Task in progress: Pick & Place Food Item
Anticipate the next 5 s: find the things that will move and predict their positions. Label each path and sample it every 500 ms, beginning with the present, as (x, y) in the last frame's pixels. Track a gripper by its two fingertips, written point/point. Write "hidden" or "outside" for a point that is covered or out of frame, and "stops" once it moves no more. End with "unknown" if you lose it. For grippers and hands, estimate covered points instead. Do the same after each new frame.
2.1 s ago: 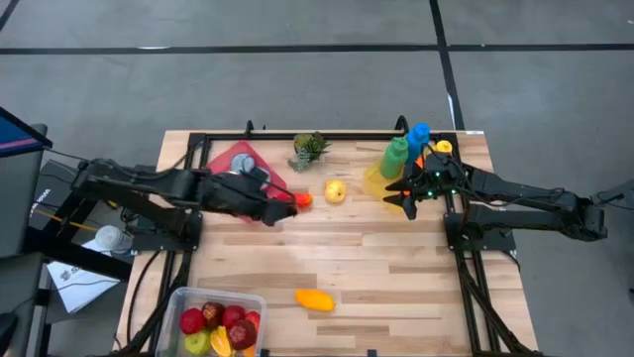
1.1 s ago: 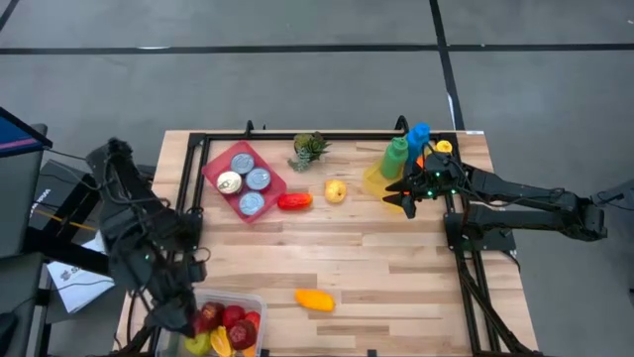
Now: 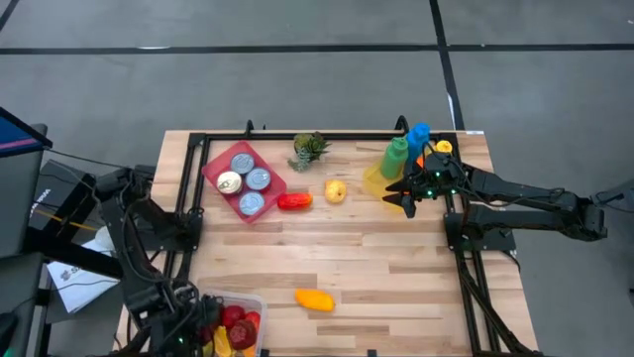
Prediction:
yellow-orange oblong fruit: (315, 299) (315, 299) (315, 299) (315, 299) (315, 299) (315, 302) (322, 282) (310, 252) (262, 250) (218, 294) (198, 342)
robot's left gripper: (204, 330)/(204, 346) (203, 336)/outside (238, 308)/(234, 332) (316, 259)/(311, 283) (322, 281)/(315, 303) (318, 292)/(311, 314) (318, 275)/(315, 294) (320, 235)/(320, 251) (248, 244)/(245, 248) (203, 315)/(203, 318) (180, 344)/outside

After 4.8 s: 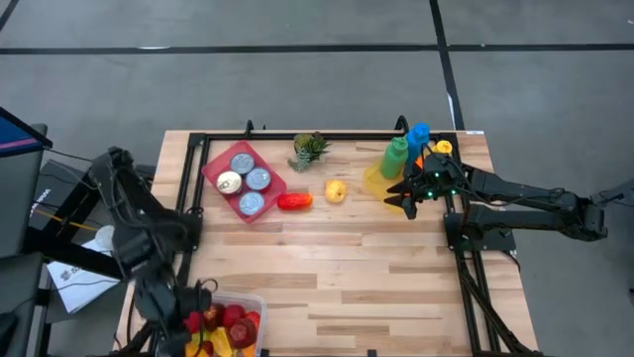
yellow-orange oblong fruit: (195, 343) (201, 340) (205, 341) (207, 336) (209, 330) stops
red-orange mango: (294, 201) (294, 201) (294, 201) (294, 201) (294, 201) (294, 201) (294, 201) (291, 206) (296, 213) (306, 202) (270, 191)
robot's left gripper: (178, 353)/outside (199, 336)/(198, 353) (195, 338)/(193, 355) (195, 333)/(193, 355) (254, 251)/(253, 270) (316, 184)/(319, 207) (312, 192)/(316, 212) (302, 195)/(306, 214) (304, 206)/(306, 217) (334, 204)/(338, 213) (277, 154)/(267, 163)

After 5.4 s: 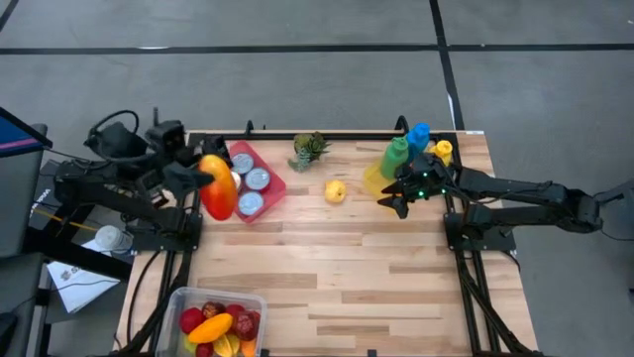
red-orange mango: (217, 187) (237, 207) (236, 206) (240, 214) (246, 244) (228, 285) (207, 316) (206, 316) (215, 309) stops
robot's left gripper: (232, 162)/(214, 173) (258, 188)/(246, 198) (256, 187)/(244, 199) (261, 195)/(250, 206) (269, 234)/(259, 244) (257, 276)/(249, 285) (222, 319)/(221, 332) (226, 311)/(221, 332) (273, 273)/(266, 297) (323, 178)/(328, 198) (337, 164)/(347, 183)
robot's right gripper: (377, 202)/(382, 193) (382, 189)/(376, 178) (441, 164)/(438, 150) (417, 185)/(414, 178) (408, 197)/(405, 194) (401, 206)/(399, 204) stops

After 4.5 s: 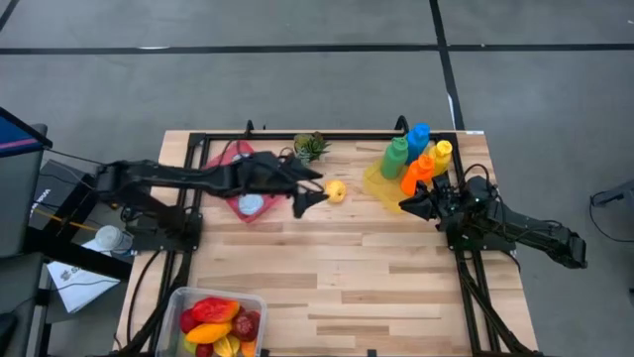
yellow pear: (335, 191) (335, 191) (335, 191) (321, 190) (307, 189) (274, 188) (212, 240) (201, 321) (215, 341) (220, 342) (222, 343)
robot's left gripper: (323, 178)/(328, 198) (337, 164)/(347, 183) (337, 175)/(346, 192) (335, 181)/(344, 195) (342, 177)/(350, 186) (296, 179)/(281, 187) (228, 220)/(201, 223) (217, 325)/(206, 337) (228, 343)/outside (234, 338)/outside (238, 326)/(227, 349)

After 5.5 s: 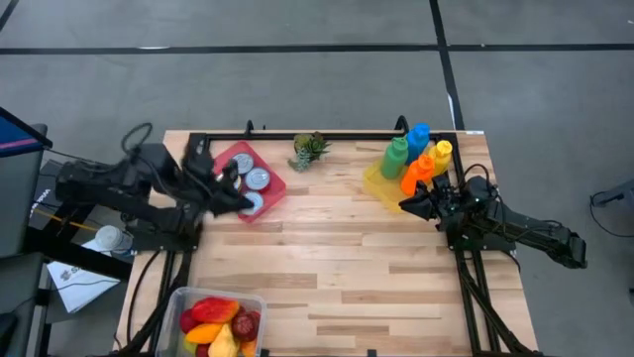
robot's left gripper: (256, 208)/(255, 209) (243, 168)/(243, 168) (207, 165)/(207, 165) (229, 177)/(229, 177) (240, 185)/(240, 185) stops
robot's right gripper: (400, 207)/(399, 204) (400, 207)/(399, 204) (400, 207)/(399, 204) (400, 207)/(399, 204) (400, 207)/(399, 204) (402, 204)/(400, 202) (430, 208)/(427, 204) (407, 222)/(405, 218) (401, 219)/(400, 215) stops

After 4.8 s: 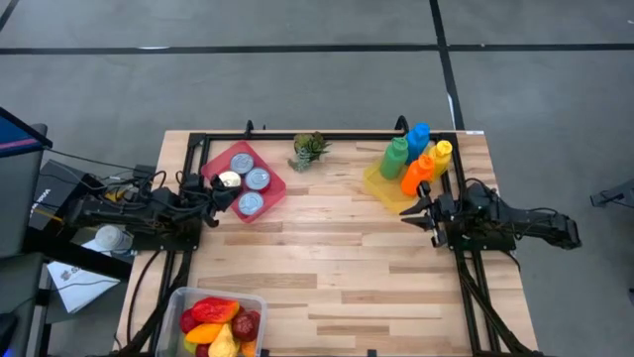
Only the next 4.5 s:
robot's left gripper: (244, 188)/(244, 188) (244, 188)/(244, 188) (242, 191)/(242, 191) (248, 202)/(248, 202) stops

